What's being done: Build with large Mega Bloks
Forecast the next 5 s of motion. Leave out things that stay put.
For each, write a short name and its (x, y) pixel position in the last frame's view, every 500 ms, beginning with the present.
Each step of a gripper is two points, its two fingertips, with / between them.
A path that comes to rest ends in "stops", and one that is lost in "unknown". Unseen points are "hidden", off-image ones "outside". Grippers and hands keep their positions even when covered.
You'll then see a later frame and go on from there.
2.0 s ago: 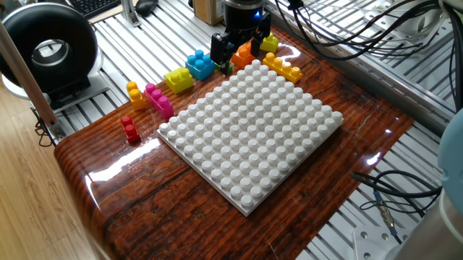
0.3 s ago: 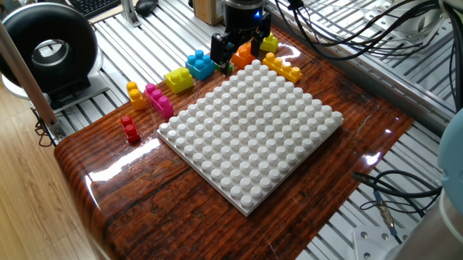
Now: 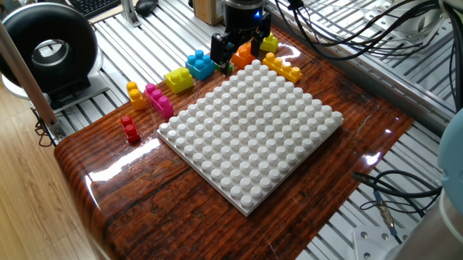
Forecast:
gripper: (225, 73)/(253, 57) (225, 73)/(253, 57) (225, 73)/(253, 57) (239, 70)/(241, 69) stops

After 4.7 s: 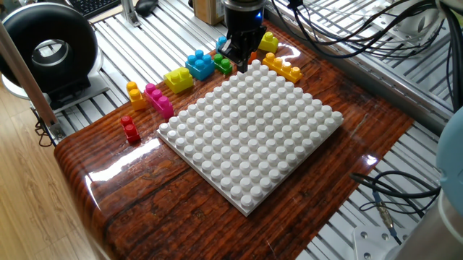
gripper: (241, 72)/(242, 71) (237, 76)/(248, 68) (235, 78)/(250, 66) (243, 75)/(243, 75) (243, 75)/(243, 74) (236, 78)/(237, 77) (233, 82)/(247, 75) (230, 84)/(255, 68) (234, 86)/(258, 68) (237, 87)/(259, 70) (238, 87)/(260, 72)

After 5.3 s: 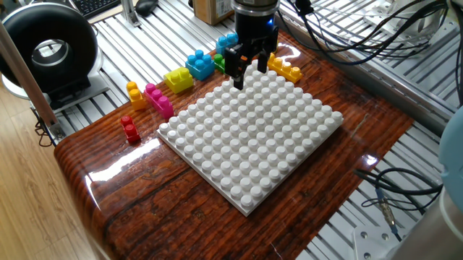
gripper: (239, 88)/(260, 73) (238, 88)/(258, 76) (236, 87)/(252, 76) (239, 83)/(249, 77) (242, 78)/(244, 76) (244, 76)/(245, 75) (246, 77)/(247, 76) (243, 76)/(243, 76) (240, 73)/(243, 71) (241, 67)/(241, 67) (242, 64)/(243, 64)

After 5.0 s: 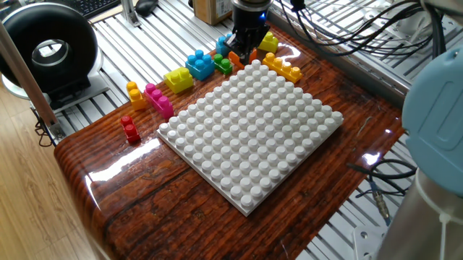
gripper: (242, 64)/(243, 64) (246, 63)/(246, 62) (251, 53)/(257, 49) (263, 42)/(269, 38) (269, 42)/(275, 38) (274, 43)/(276, 42) (276, 43)/(282, 40) (276, 43)/(284, 38) (280, 45)/(287, 40) (280, 48)/(288, 43) (277, 52)/(285, 47)

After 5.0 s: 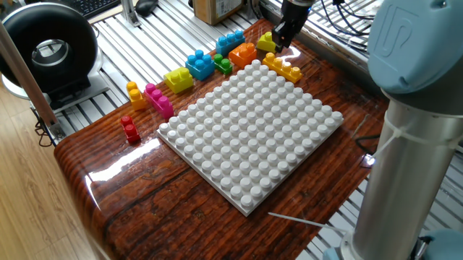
gripper: (277, 52)/(285, 48) (280, 53)/(285, 50) (285, 57)/(292, 52) (283, 60)/(291, 55) (281, 65)/(289, 60) (279, 68)/(286, 63) (280, 69)/(285, 66) (284, 67)/(287, 65) (286, 65)/(288, 63) (285, 61)/(286, 60) (281, 59)/(282, 58)

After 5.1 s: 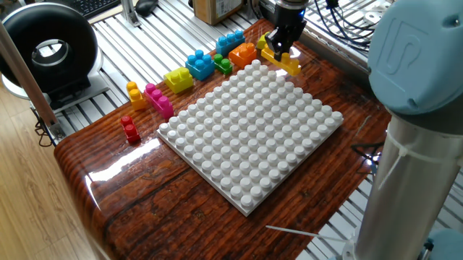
long yellow four-stud block: (281, 60) (276, 59) (272, 64) (268, 69) (268, 69) (269, 71) (269, 77) (270, 78) stops
gripper: (281, 59)/(281, 58) (277, 58)/(277, 58) (270, 63)/(270, 63) (269, 67)/(269, 67) (268, 72)/(268, 72) (268, 74)/(269, 74) (270, 75)/(270, 75) (270, 76)/(271, 76) (270, 78)/(271, 77) (270, 79)/(270, 79) (268, 81)/(271, 79)

